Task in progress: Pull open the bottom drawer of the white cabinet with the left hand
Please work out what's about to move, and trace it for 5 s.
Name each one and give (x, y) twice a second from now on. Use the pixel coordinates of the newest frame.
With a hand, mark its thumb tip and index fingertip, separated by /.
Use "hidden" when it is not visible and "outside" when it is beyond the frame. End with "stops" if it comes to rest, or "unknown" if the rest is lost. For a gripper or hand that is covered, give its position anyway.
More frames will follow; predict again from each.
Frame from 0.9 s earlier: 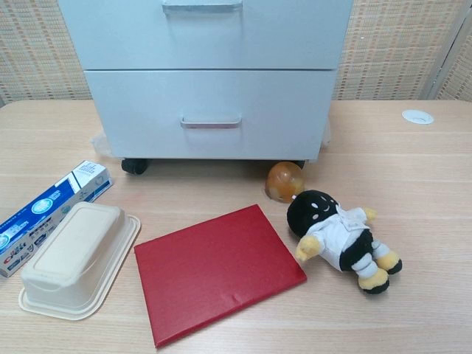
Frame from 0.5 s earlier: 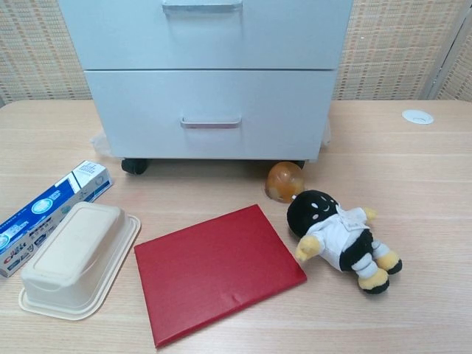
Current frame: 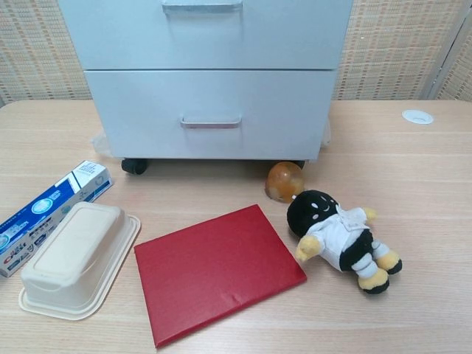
white cabinet drawer: (212, 114) (212, 114) (212, 114) (212, 114) (212, 114) (212, 114) (211, 117) (210, 120) (210, 123) (209, 126) (208, 130)
left robot hand: outside (41, 110)/(78, 94) (121, 119)/(154, 100) (178, 126)/(206, 108) (191, 130)/(214, 117) (188, 135)/(209, 125) (183, 139)/(205, 131) (179, 146)/(202, 137) (177, 150)/(199, 143) (173, 155)/(195, 148) (170, 162)/(194, 154)

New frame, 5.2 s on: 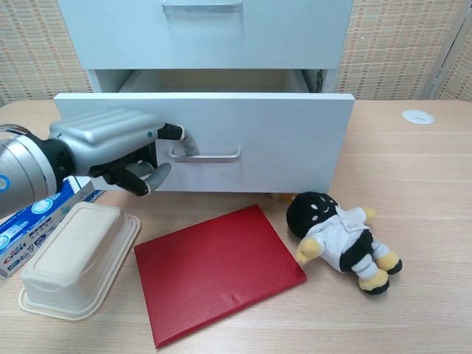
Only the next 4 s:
white cabinet drawer: (208, 132) (206, 138) (205, 146) (204, 153) (203, 156) stops
black and white plush toy: (341, 240) (338, 242) (336, 245) (334, 250) stops
left robot hand: (169, 165)/(193, 157) (166, 177)/(191, 168) (162, 189)/(189, 182) (159, 198)/(188, 192) (157, 195)/(191, 186) (119, 134)/(142, 146) (39, 75)/(53, 102) outside outside

